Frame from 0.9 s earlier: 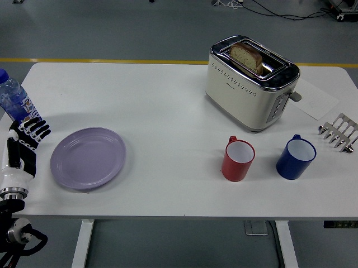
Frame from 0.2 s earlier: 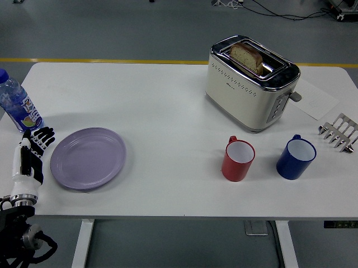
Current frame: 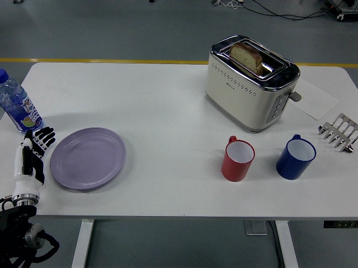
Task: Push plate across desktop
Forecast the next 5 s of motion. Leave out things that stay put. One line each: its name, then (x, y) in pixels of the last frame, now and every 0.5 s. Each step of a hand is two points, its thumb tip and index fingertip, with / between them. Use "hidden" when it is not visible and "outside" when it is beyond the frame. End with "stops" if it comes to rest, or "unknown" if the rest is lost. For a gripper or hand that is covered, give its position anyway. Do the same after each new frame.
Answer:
purple plate: (88, 159) (88, 159) (88, 159) (88, 159) (98, 157) (114, 154) (127, 154) (139, 155) (148, 156) (158, 158) (165, 160)
black and white robot hand: (30, 131)/(49, 128) (33, 127)/(51, 125) (34, 125)/(52, 123) (37, 129)/(54, 127) (51, 129)/(68, 127) (68, 126)/(85, 124) (82, 123)/(99, 122) (95, 123)/(110, 122) (105, 123)/(121, 123) (119, 125)/(134, 125) (127, 123)/(142, 124)

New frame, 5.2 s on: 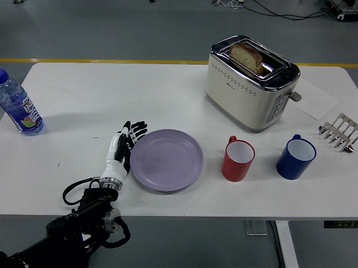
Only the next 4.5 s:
black and white robot hand: (129, 122)/(144, 123) (121, 110)/(136, 110) (90, 83)/(107, 82) (44, 69)/(64, 68) (10, 87)/(27, 86) (0, 101)/(15, 99) (9, 102)/(26, 101) (40, 99)/(60, 99) (91, 101)/(110, 104) (130, 111)/(147, 115)

